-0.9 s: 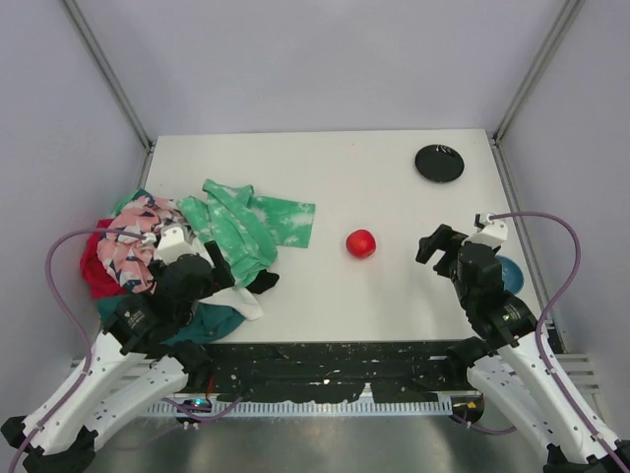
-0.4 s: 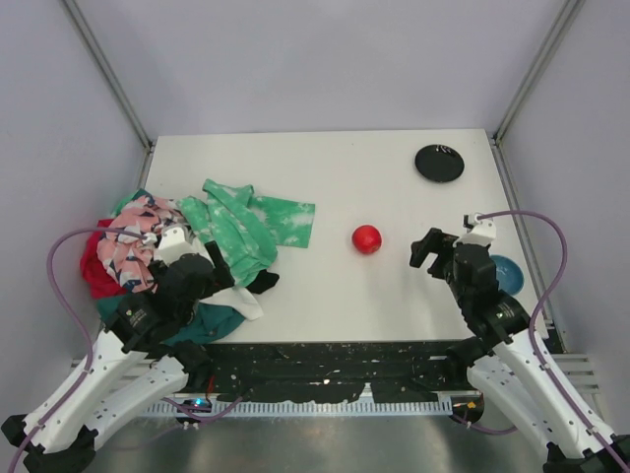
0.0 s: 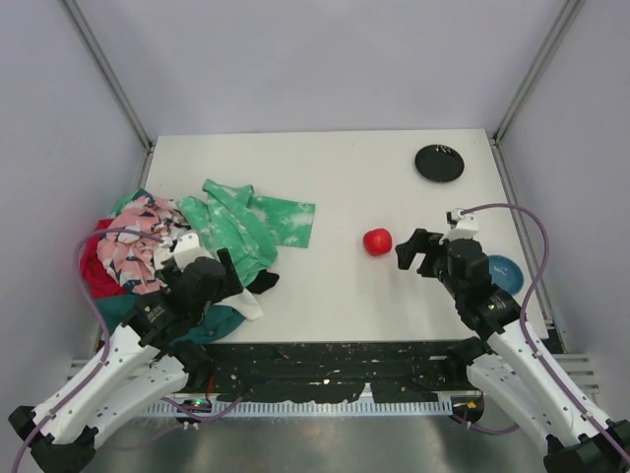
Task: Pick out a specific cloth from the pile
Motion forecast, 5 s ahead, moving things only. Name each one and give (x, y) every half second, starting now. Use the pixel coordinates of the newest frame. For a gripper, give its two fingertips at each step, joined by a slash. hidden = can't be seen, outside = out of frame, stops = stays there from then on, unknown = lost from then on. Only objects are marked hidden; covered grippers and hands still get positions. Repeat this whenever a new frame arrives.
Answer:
black cloth: (246, 276) (246, 276) (244, 276) (227, 281) (220, 285) (229, 255) (266, 187) (391, 159) (431, 180) (393, 143) (388, 144)
green tie-dye cloth: (242, 225) (242, 225) (242, 225) (219, 229) (220, 229) (211, 224) (226, 226) (239, 232) stops
dark teal cloth: (175, 317) (175, 317) (177, 316) (171, 318) (170, 319) (180, 315) (238, 298) (256, 301) stops
white cloth: (217, 285) (217, 285) (213, 282) (178, 278) (176, 280) (178, 277) (191, 268) (191, 279) stops
pink patterned cloth: (140, 241) (140, 241) (135, 239) (118, 239) (117, 239) (121, 245) (165, 280) (180, 294) stops
red cloth: (101, 262) (101, 262) (101, 262) (95, 268) (94, 268) (99, 269) (156, 299) (172, 309) stops
left gripper: (222, 249)/(165, 268) (236, 264)/(187, 251) (221, 262)/(202, 254) (162, 245)/(145, 243) (160, 243)/(142, 241) (161, 245)/(143, 244) (167, 251)/(152, 248) (172, 251)/(155, 245) (180, 247)/(146, 221) (178, 206)/(190, 235) (208, 198)/(222, 245)
right gripper: (402, 267)/(421, 274) (368, 285)/(390, 285) (332, 297)/(353, 292) (257, 268)/(271, 293) (230, 285)/(240, 298) (257, 244)/(262, 252) (334, 112)/(338, 121) (469, 11)/(467, 27) (469, 8)/(467, 22) (441, 8)/(442, 19) (406, 20)/(410, 25)

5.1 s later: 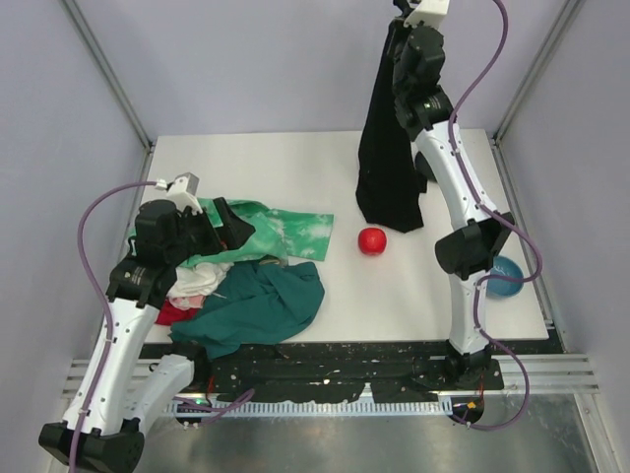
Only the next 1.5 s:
black cloth: (390, 148) (380, 182) stops
left gripper: (219, 199)/(228, 246) (228, 206)/(234, 254) (226, 212)/(233, 261) (218, 222)/(225, 271)
right gripper: (398, 24)/(402, 28) (382, 132)/(386, 138) (393, 156)/(410, 167) (433, 224)/(453, 236)

